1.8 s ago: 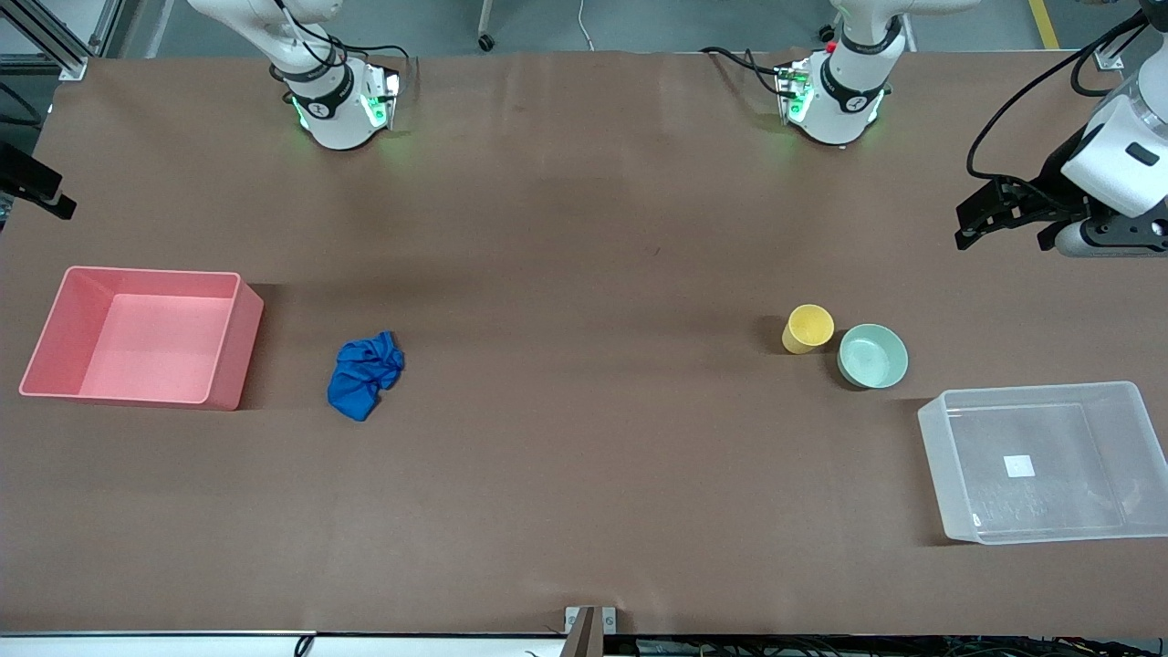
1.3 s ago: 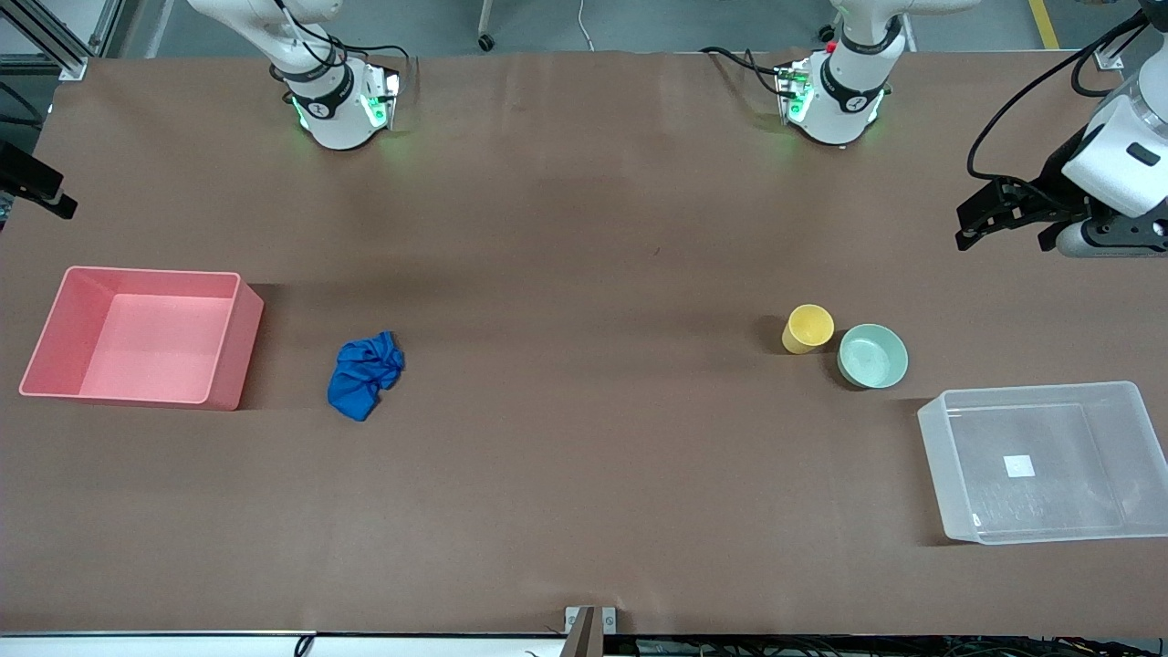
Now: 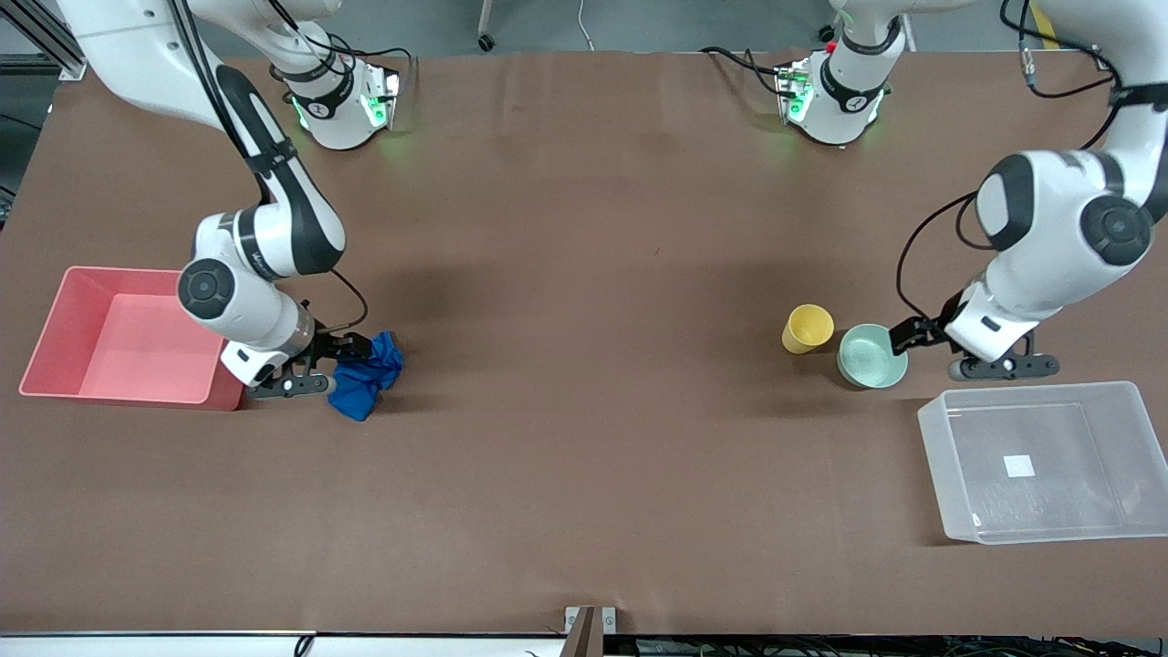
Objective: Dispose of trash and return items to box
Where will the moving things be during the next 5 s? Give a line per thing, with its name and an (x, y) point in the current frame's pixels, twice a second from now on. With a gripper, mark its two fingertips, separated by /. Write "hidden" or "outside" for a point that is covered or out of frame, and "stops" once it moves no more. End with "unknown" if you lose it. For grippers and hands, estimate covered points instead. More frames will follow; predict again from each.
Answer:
crumpled blue cloth: (365, 374) (365, 374) (370, 374) (348, 356) (202, 327) (146, 325) (172, 342) stops
mint green bowl: (872, 356) (872, 356) (872, 356) (867, 370) (903, 385) (990, 418) (1028, 453) (1015, 459) (1002, 464) stops
robot's left gripper: (897, 350)/(950, 348) (871, 366)/(918, 364) (864, 367)/(904, 366) (882, 374)/(889, 374) (927, 388)/(929, 388) (1040, 433)/(1042, 434) (1057, 461)/(1059, 461) (1029, 468)/(1036, 468) (1031, 477)/(1074, 479) (1039, 454)/(1101, 461) (948, 391)/(1006, 402)
robot's right gripper: (317, 362)/(365, 357) (335, 366)/(376, 361) (360, 367)/(367, 366) (345, 348)/(349, 348) (184, 316)/(188, 315) (90, 311)/(94, 310) (133, 330)/(149, 328) (100, 339)/(154, 334) (80, 285)/(144, 287) outside/(47, 236) outside/(43, 232)

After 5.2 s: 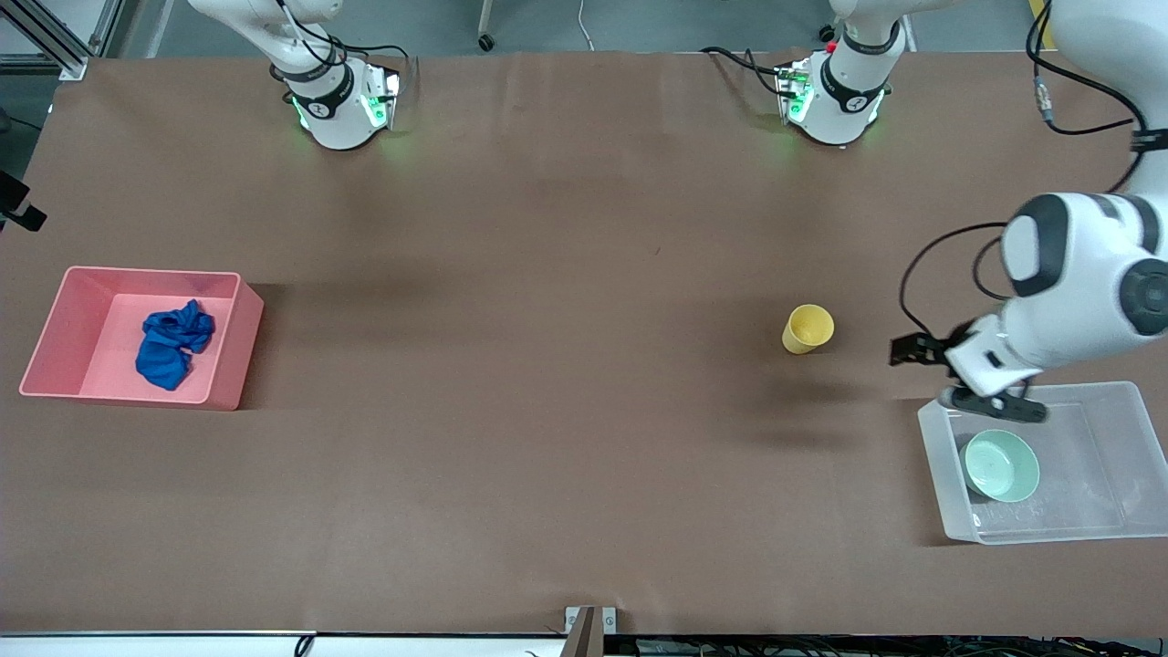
yellow cup: (807, 328) (807, 328) (807, 328) (874, 356) (942, 385) (1010, 413) (1027, 437) (1015, 457) stops
robot's left gripper: (894, 360)/(947, 371) (822, 338)/(867, 350) (808, 340)/(829, 346) (834, 358)/(836, 358) (915, 384)/(917, 384) (1025, 422)/(1028, 422) (1053, 442)/(1055, 442) (1035, 459)/(1047, 460) (1045, 465)/(1106, 475) (1038, 392)/(1107, 405) (977, 267)/(1048, 280)

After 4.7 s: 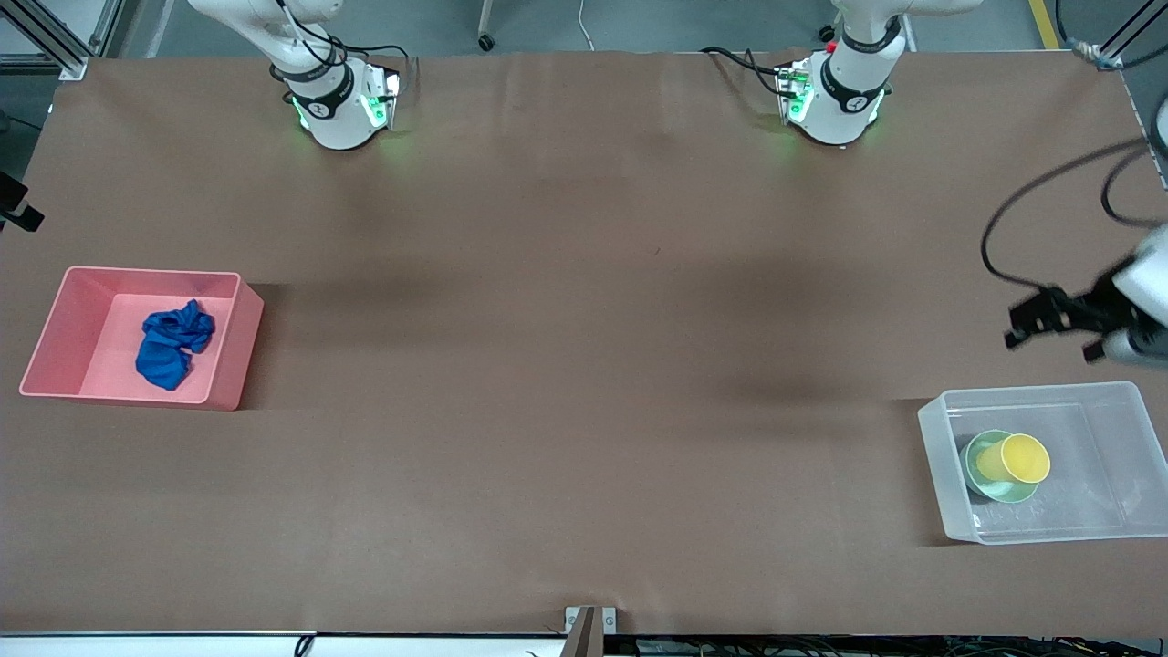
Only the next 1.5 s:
robot's left gripper: (1010, 343)/(1081, 355) (979, 238)/(1055, 251) (1007, 239)/(1090, 251) (989, 238)/(1068, 247)

